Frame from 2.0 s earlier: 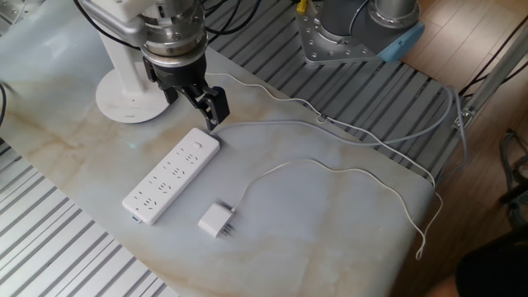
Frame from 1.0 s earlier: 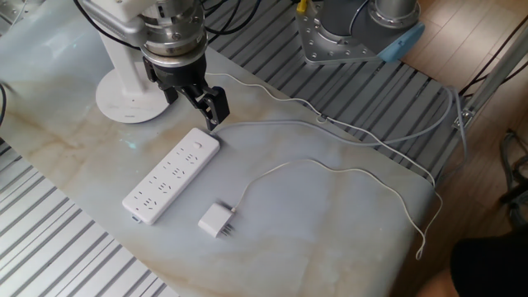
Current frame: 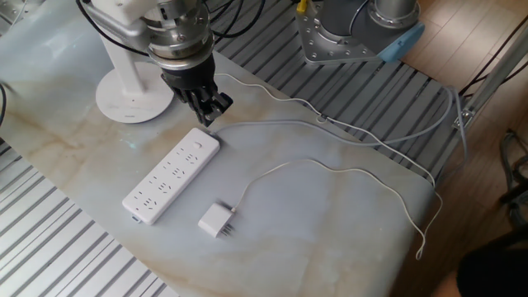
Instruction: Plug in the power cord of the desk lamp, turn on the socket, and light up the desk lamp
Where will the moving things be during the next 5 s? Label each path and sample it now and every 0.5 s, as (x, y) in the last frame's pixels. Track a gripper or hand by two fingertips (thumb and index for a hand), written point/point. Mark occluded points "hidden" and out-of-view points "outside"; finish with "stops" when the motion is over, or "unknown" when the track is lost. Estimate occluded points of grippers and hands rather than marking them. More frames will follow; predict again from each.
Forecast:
white power adapter plug: (215, 220) (215, 220) (219, 221) (238, 223) (240, 219) (251, 203) (239, 209) (219, 250) (265, 177) (268, 150) (268, 150)
human hand: outside outside (305, 188)/(308, 181) (330, 262)/(333, 254) (332, 249)/(331, 242) (326, 247)/(323, 236) (290, 207)/(284, 190) (249, 274)/(246, 267) (307, 167)/(304, 160) (292, 179)/(294, 174) (290, 178)/(293, 173)
gripper: (207, 119)/(207, 119) (211, 119)/(210, 119) (213, 116)/(213, 116) (216, 117)/(216, 116) (215, 127)/(214, 127) (217, 126)/(217, 126) (227, 122)/(227, 122) (237, 162)/(236, 162) (225, 189)/(225, 189) (216, 185)/(216, 185) (234, 197)/(234, 197)

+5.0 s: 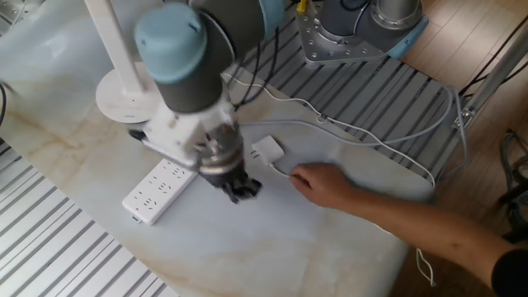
white power adapter plug: (268, 150) (268, 150) (268, 150) (268, 150) (262, 164) (252, 181) (246, 181) (239, 183) stops
human hand: (290, 178)/(293, 173) (290, 177)/(290, 172) (290, 177)/(287, 172) (290, 178)/(286, 173) (287, 186)/(282, 184) (290, 188)/(280, 187) (283, 164)/(282, 159) (273, 163)/(270, 156) (271, 164)/(267, 156) (276, 172)/(268, 158) (274, 167)/(267, 155)
gripper: (236, 198)/(236, 198) (253, 224)/(253, 224) (244, 222)/(244, 221) (248, 207)/(247, 207) (258, 172)/(257, 172) (259, 175)/(259, 175) (262, 191)/(236, 186) (264, 194)/(234, 190) (262, 192)/(234, 185) (258, 188)/(232, 180) (256, 185)/(229, 176)

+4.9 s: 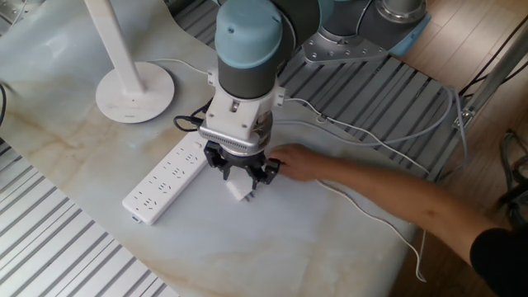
human hand: (274, 168)/(267, 155) (273, 164)/(267, 154) (271, 161)/(267, 151) (269, 159)/(267, 149) (268, 159)/(267, 149) (268, 159)/(266, 149) (268, 159)/(266, 150) (268, 160)/(267, 150) (268, 163)/(267, 152) (273, 160)/(272, 150) (328, 176)/(325, 170)
gripper: (255, 185)/(229, 177) (259, 186)/(232, 176) (262, 191)/(236, 181) (258, 190)/(233, 180) (254, 188)/(230, 178) (254, 186)/(232, 177) (259, 189)/(238, 181) (260, 192)/(241, 185) (254, 193)/(243, 189) (246, 189)/(246, 188) (241, 183)/(241, 182)

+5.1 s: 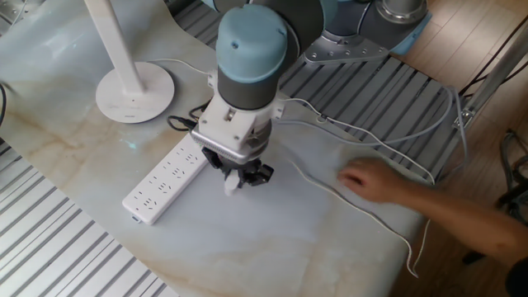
white power adapter plug: (233, 179) (232, 170) (222, 169) (191, 171) (165, 174) (157, 172) (149, 170) stops
gripper: (237, 180)/(236, 180) (233, 171)/(232, 171) (232, 168)/(231, 168) (189, 170)/(188, 170) (172, 175)/(171, 175) (163, 173)/(162, 172) (153, 168)/(152, 168) (153, 170)/(152, 169) (153, 171)/(153, 170) stops

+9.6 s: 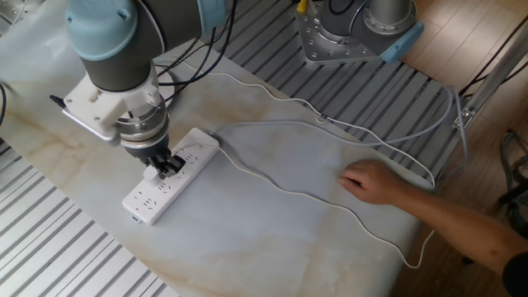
gripper: (159, 172)/(159, 171) (154, 167)/(153, 166) (148, 170)/(148, 169) (152, 170)/(151, 170) (152, 170)/(151, 170) (152, 170)/(152, 170) (152, 170)/(152, 170) (152, 171)/(152, 171) (151, 173)/(151, 173) (149, 174)/(149, 173) (148, 176)/(148, 176)

